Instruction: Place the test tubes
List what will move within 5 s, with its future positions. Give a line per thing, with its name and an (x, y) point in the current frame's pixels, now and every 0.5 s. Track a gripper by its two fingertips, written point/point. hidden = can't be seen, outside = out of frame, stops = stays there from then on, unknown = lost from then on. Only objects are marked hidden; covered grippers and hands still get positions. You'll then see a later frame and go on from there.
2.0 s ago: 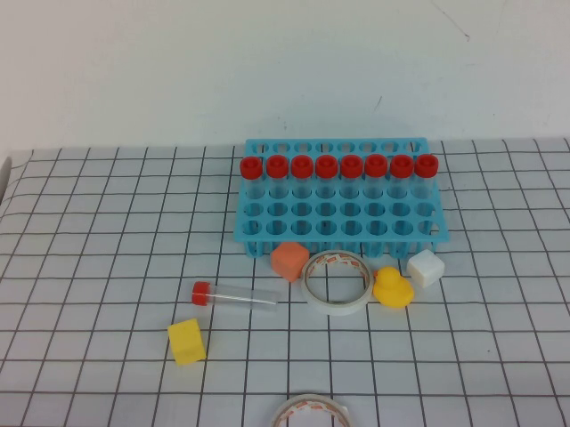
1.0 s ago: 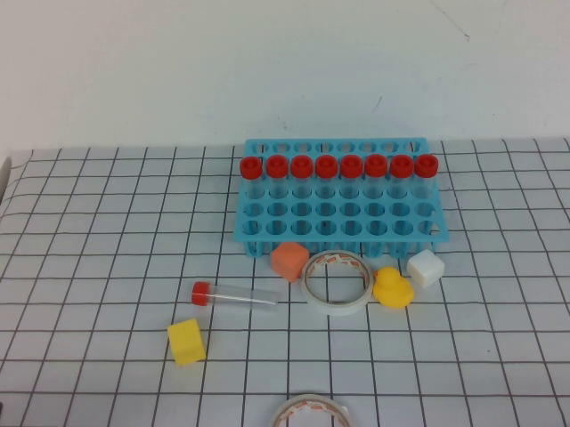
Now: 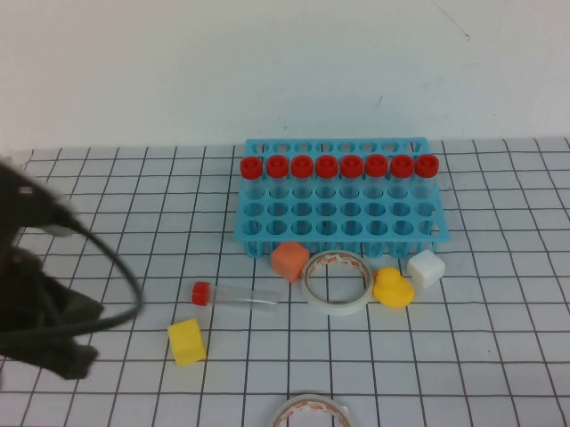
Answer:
clear test tube with red cap: (235, 296) hidden hidden (235, 296) (235, 294) (233, 289) (229, 286) (224, 282) (224, 274) (227, 264) (228, 263)
left gripper: (101, 310)/(43, 263) (230, 320)/(210, 260) (225, 312)/(222, 271) (225, 310)/(234, 279) (230, 313)/(242, 280) (228, 311)/(241, 278) (222, 306)/(235, 273) (216, 300)/(229, 269) (208, 290)/(220, 261) (199, 277)/(210, 252) (204, 275)/(213, 252)

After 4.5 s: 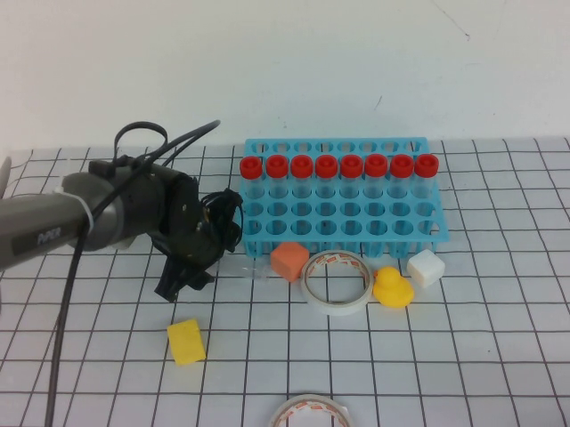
clear test tube with red cap: (227, 264) (228, 263) (232, 267) (243, 286) (262, 327) (276, 353) (277, 355) (276, 352) (276, 352) (278, 355) (275, 333)
left gripper: (199, 277)/(210, 252) (204, 275)/(213, 252) (220, 280)/(239, 268) (242, 299)/(258, 292) (273, 336)/(264, 325) (288, 361)/(271, 350) (266, 369)/(243, 358) (256, 372)/(233, 354) (258, 378)/(245, 356) (255, 377)/(246, 358) (252, 354)/(241, 341)

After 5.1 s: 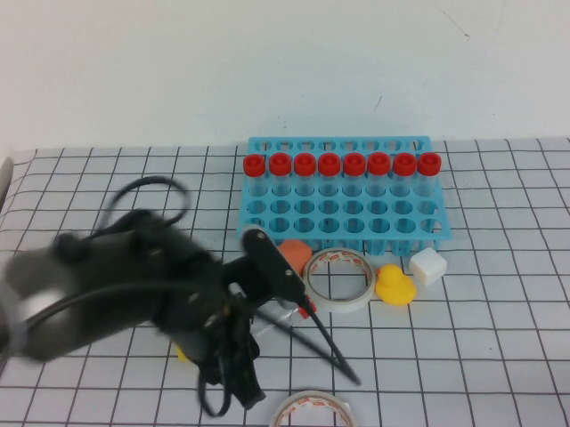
clear test tube with red cap: (273, 323) (245, 266) (250, 203) (266, 186) (277, 188) (281, 190) (289, 183) (347, 159) (362, 172) (362, 176) (366, 172)
left gripper: (252, 345)/(239, 334) (249, 315)/(219, 306) (270, 246)/(234, 235) (291, 227)/(254, 214) (301, 228)/(265, 216) (306, 230)/(268, 217) (315, 241)/(270, 217) (199, 303)/(177, 288) (89, 390)/(74, 379) (64, 410)/(51, 400) (63, 409)/(50, 400)
right gripper: outside outside (534, 249)/(547, 223) (429, 218)/(444, 180) (295, 172)/(314, 126) (251, 162)/(264, 128) (254, 153)/(264, 124) (316, 126)/(324, 93) (330, 140)/(334, 106) (330, 141)/(334, 108) (331, 137)/(340, 109)

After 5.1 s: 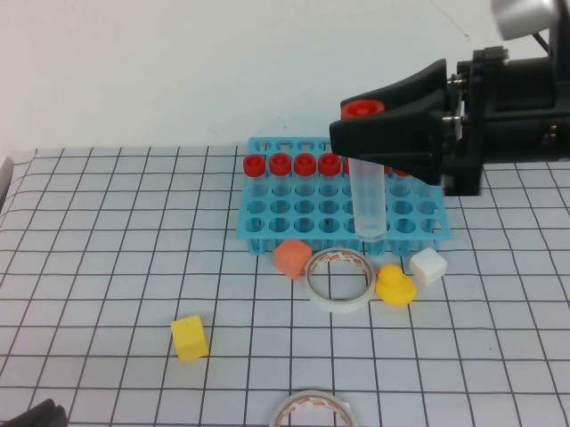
clear test tube with red cap: (367, 171) (320, 107) hidden hidden hidden hidden hidden hidden (255, 199) stops
left gripper: (63, 409)/(50, 400) (63, 408)/(50, 399) (63, 414)/(50, 405) (62, 419)/(50, 411) (61, 424)/(50, 416) stops
right gripper: (331, 136)/(342, 109) (305, 89)/(319, 62) (283, 122)/(300, 104) (262, 154)/(281, 146) (249, 179)/(270, 177) (256, 176)/(278, 174) (245, 184)/(266, 181) (242, 187)/(265, 184) (245, 116)/(287, 112) (301, 145)/(308, 93) (494, 193)/(503, 176)

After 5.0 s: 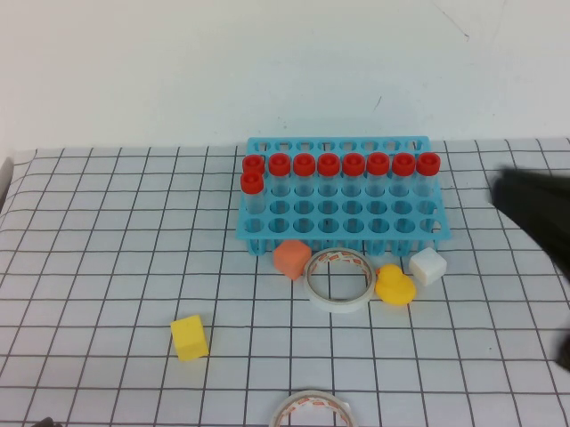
left gripper: (61, 425)/(48, 418) (61, 425)/(48, 418) (61, 425)/(48, 418) (61, 425)/(48, 418) (61, 425)/(48, 418) (61, 425)/(48, 418) (61, 425)/(48, 418) (61, 425)/(48, 418) (51, 422)/(39, 415) (13, 408)/(2, 404) outside

